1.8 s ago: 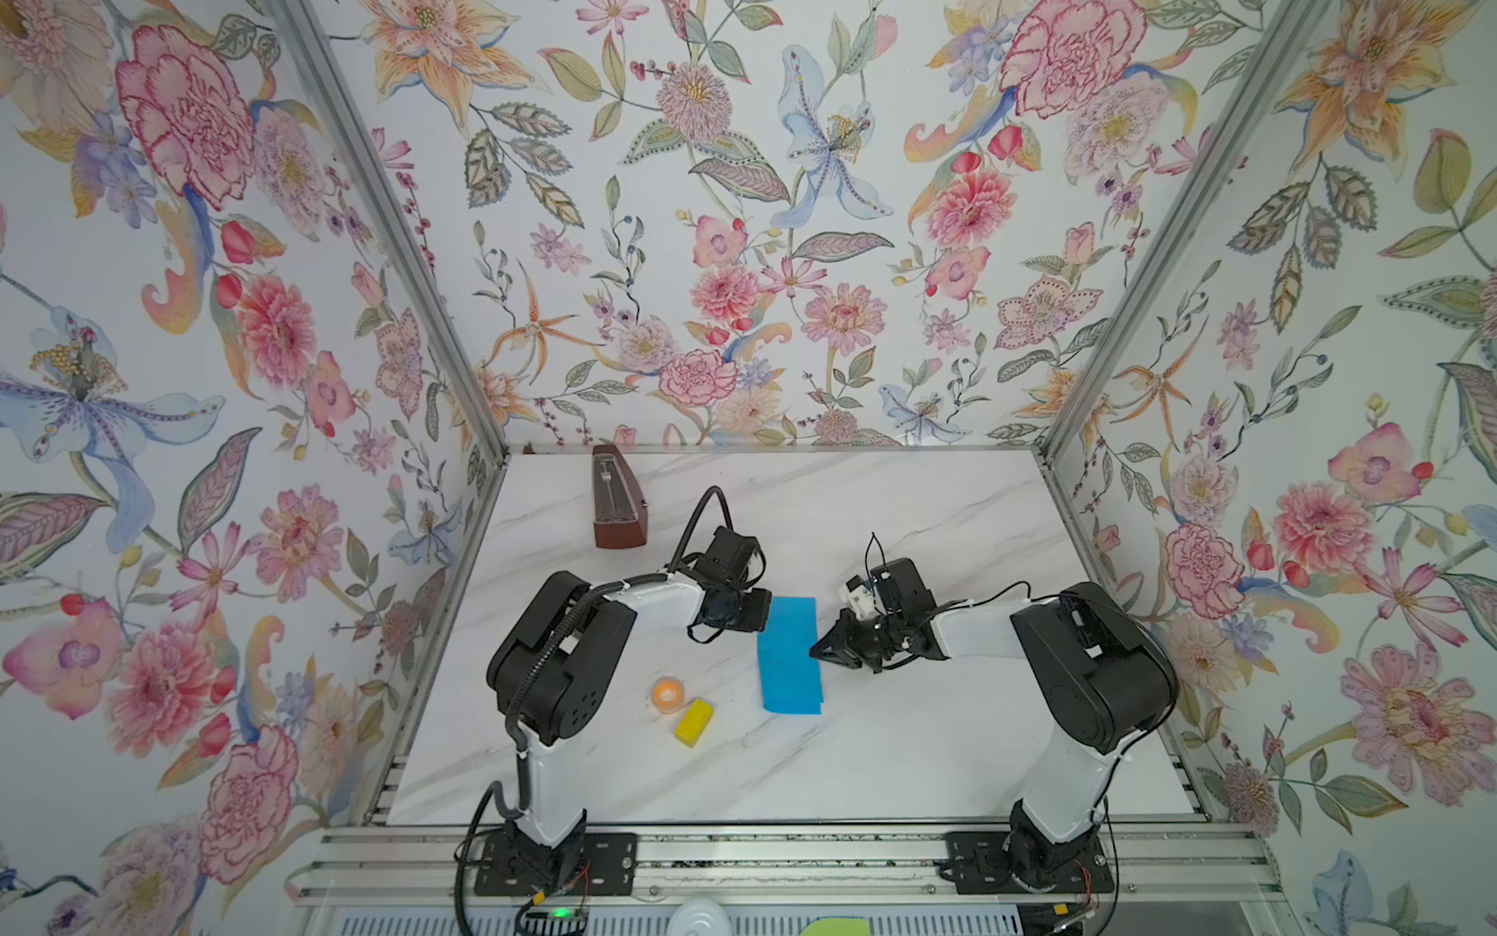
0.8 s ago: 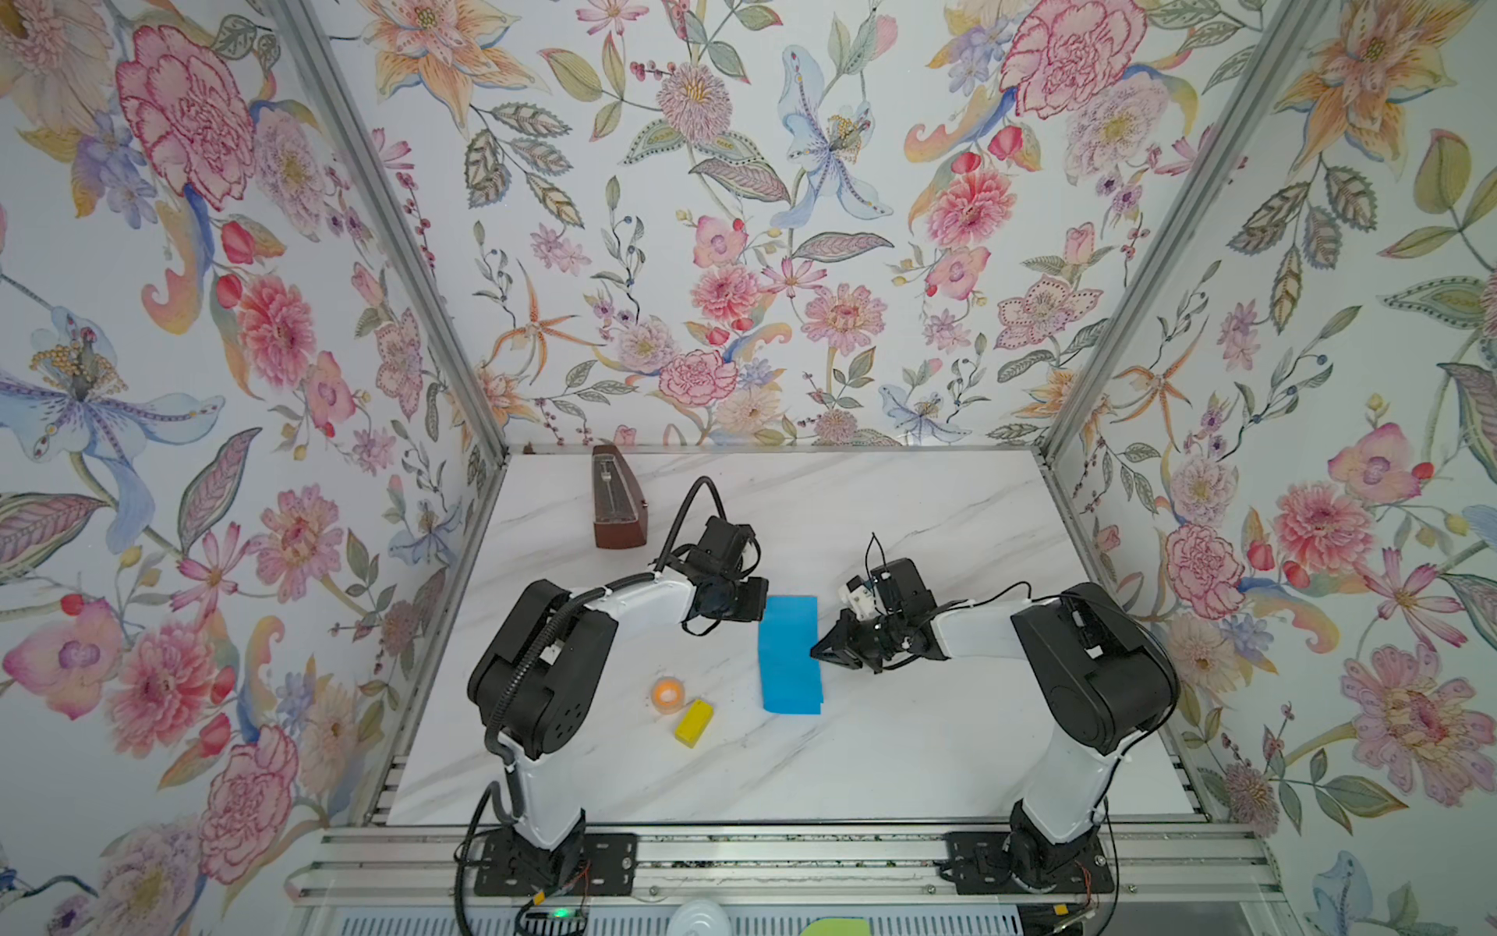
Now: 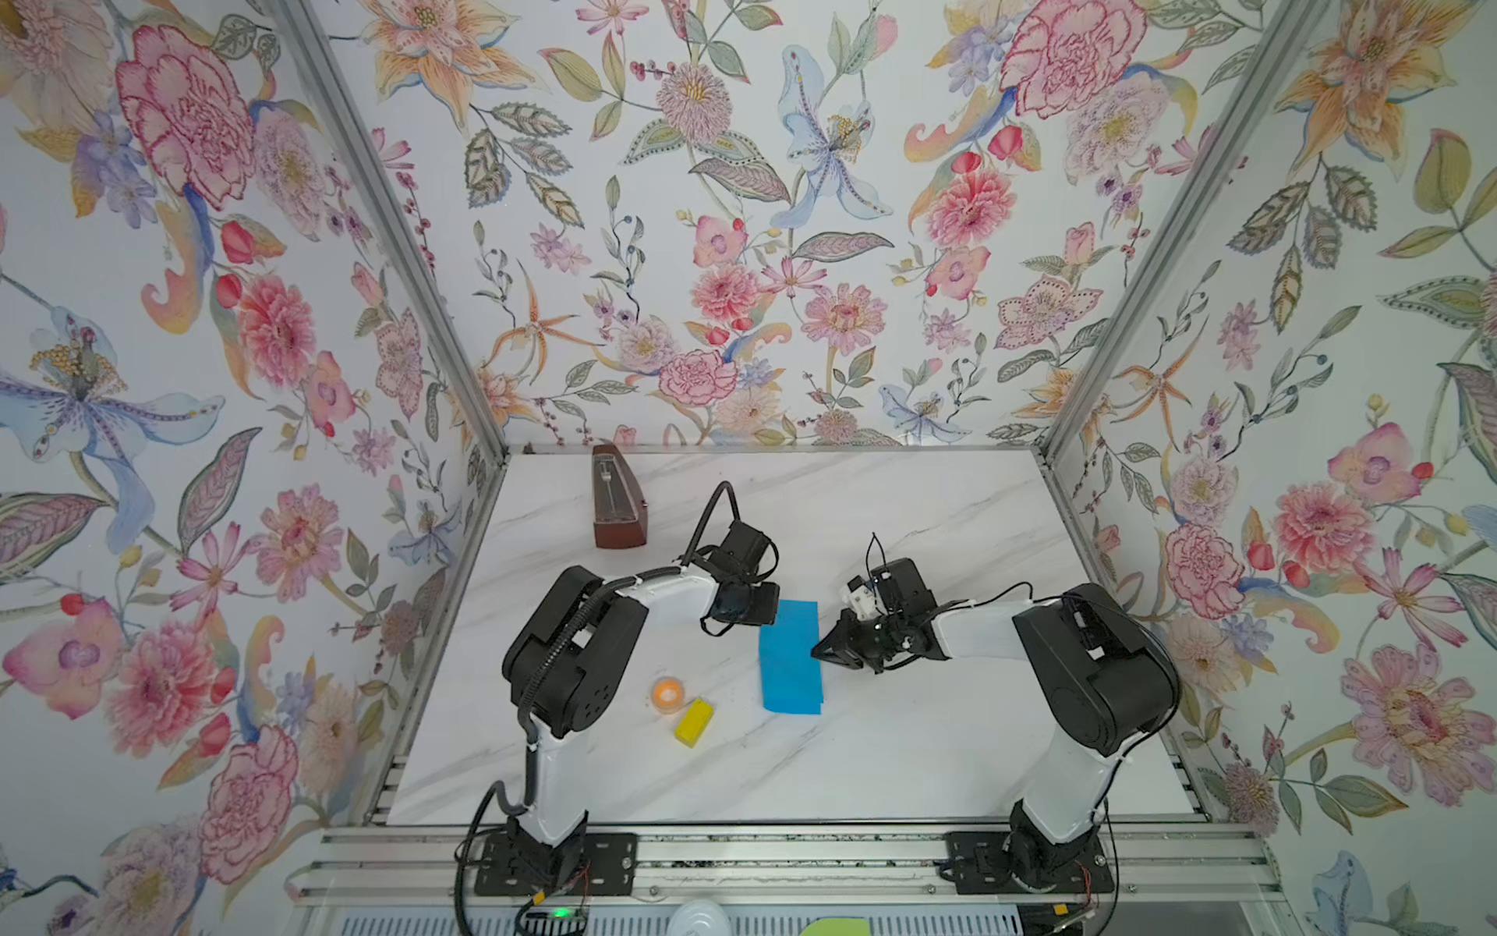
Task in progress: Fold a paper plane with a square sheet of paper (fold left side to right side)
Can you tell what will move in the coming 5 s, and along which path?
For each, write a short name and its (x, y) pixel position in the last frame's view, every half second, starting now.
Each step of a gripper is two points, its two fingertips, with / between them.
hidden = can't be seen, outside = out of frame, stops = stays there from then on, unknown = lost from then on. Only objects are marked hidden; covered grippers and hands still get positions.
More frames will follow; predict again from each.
left gripper: (770, 620)/(765, 625) (762, 614)/(757, 619) (760, 614)/(755, 618) (769, 644)/(765, 649) (765, 669)/(760, 674) (777, 664)/(772, 669) (771, 679)/(766, 684) (766, 690)/(761, 694) (764, 695)/(759, 700) stops

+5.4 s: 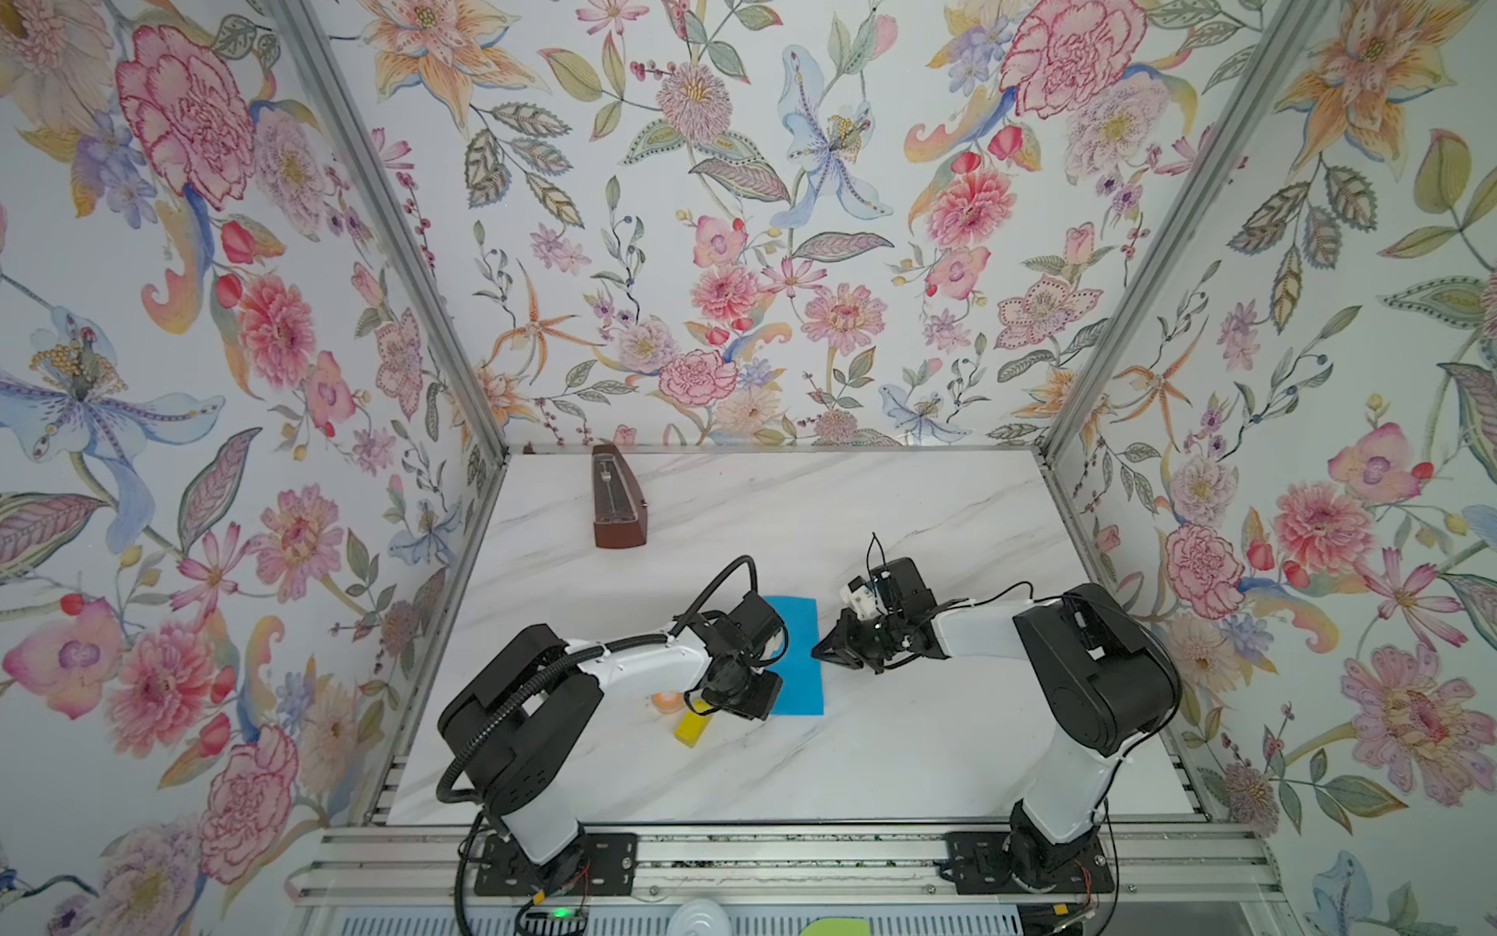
left gripper: (767, 711)/(763, 716) (756, 718)/(751, 723) (779, 711)/(774, 716) (803, 728)/(799, 733) stops

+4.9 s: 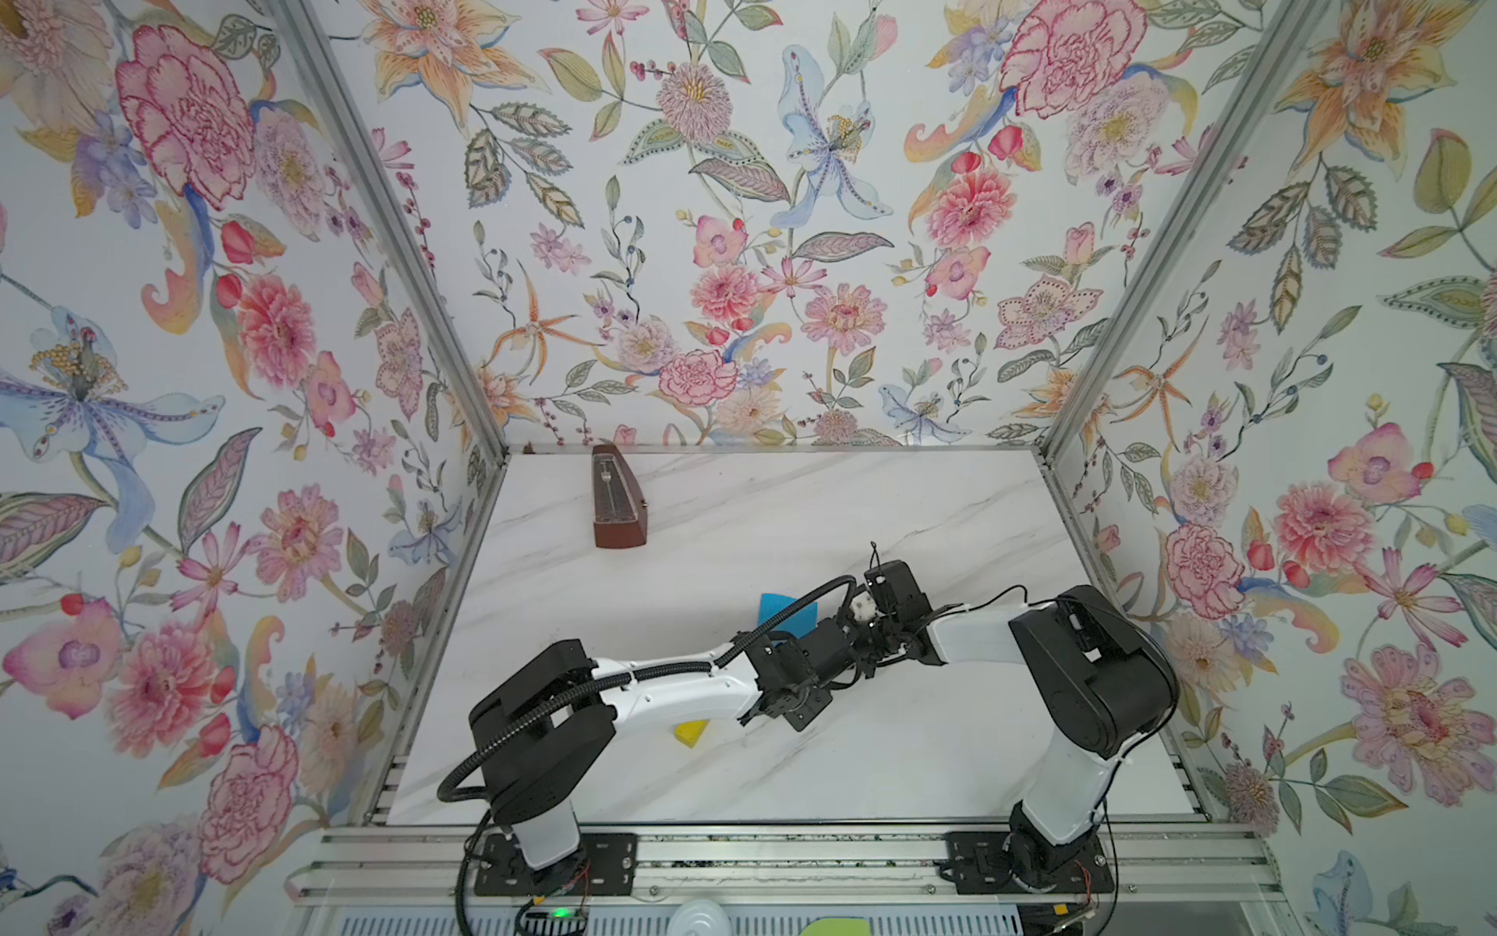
left gripper: (802, 718)/(798, 723) (800, 718)/(795, 723) (814, 708)/(810, 712) (829, 683)/(825, 688) (819, 682)/(814, 686) (792, 672)/(787, 676) (788, 670)/(783, 675) (786, 664)/(782, 669) stops
right gripper: (809, 651)/(812, 655) (809, 651)/(812, 655) (835, 634)/(837, 641) (845, 662)/(847, 669) (832, 674)/(835, 681) (830, 674)/(832, 681) (828, 674)/(830, 681) (826, 672)/(828, 679) (818, 664)/(822, 672) (804, 650)/(812, 661) (796, 642)/(807, 655)

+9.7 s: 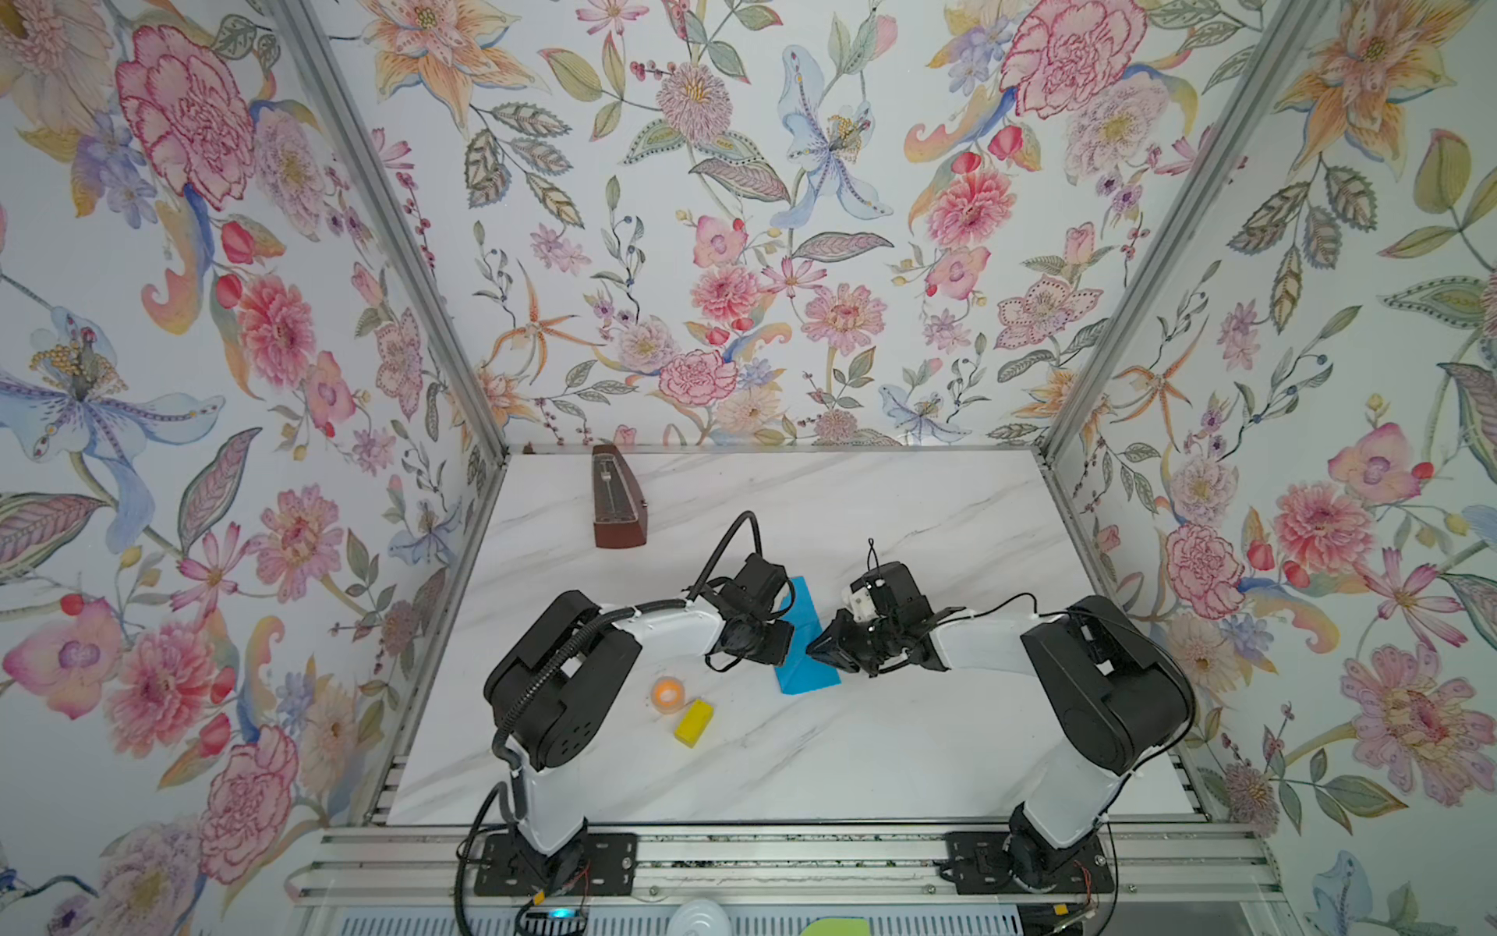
blue paper sheet: (795, 634) (798, 635) (800, 636) (808, 638) (828, 651) (843, 666) (836, 672) (826, 681) stops
left gripper: (781, 660)/(777, 665) (781, 660)/(777, 665) (781, 660)/(777, 665) (785, 659)/(780, 663) (795, 666)/(789, 670) (802, 676)/(795, 679) (799, 674)/(792, 676) (792, 673)/(786, 676) (794, 688)/(789, 693) (802, 695)/(797, 700) (788, 692)/(783, 697)
right gripper: (805, 648)/(809, 655) (798, 652)/(801, 658) (791, 655)/(793, 660) (809, 670)/(811, 677) (828, 674)/(830, 681) (833, 673)/(835, 680) (823, 683)/(826, 690) (809, 686)/(813, 693) stops

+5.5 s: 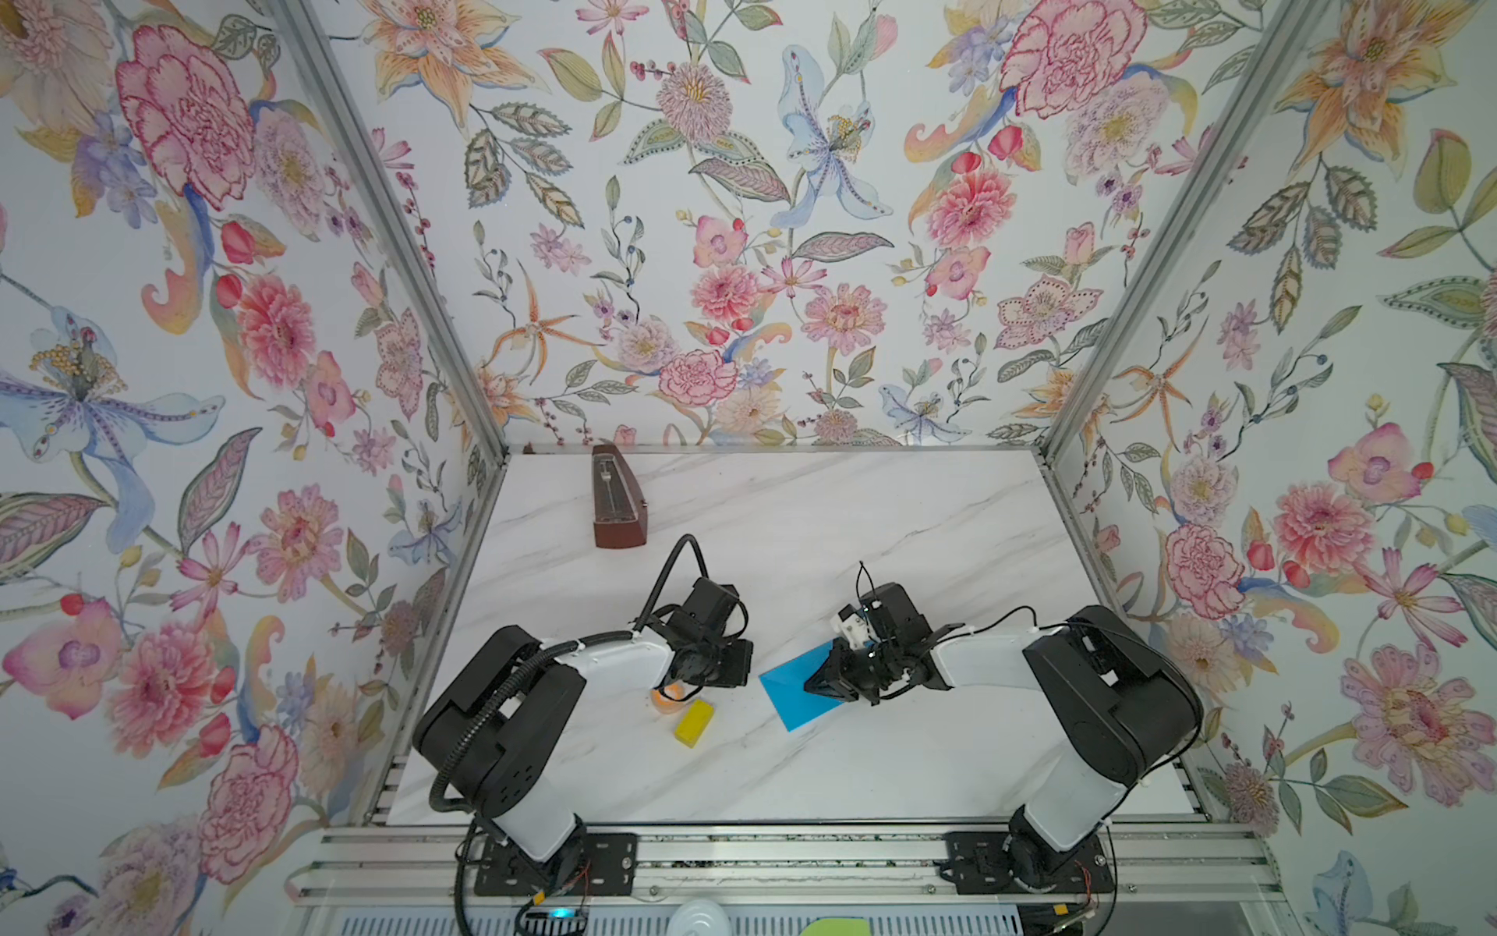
left gripper: (744, 681)/(739, 686) (765, 669)/(760, 674) (783, 683)/(778, 688) (761, 686)/(756, 690) (761, 684)/(757, 689) (768, 682)/(764, 687) stops
right gripper: (805, 683)/(807, 690) (798, 676)/(800, 683) (798, 676)/(800, 683) (798, 676)/(800, 683) (798, 676)/(801, 683) (799, 676)/(802, 683) (806, 676)/(808, 683) (834, 675)/(838, 682) (863, 674)/(868, 681) (800, 665)/(805, 672) (805, 674)/(809, 681)

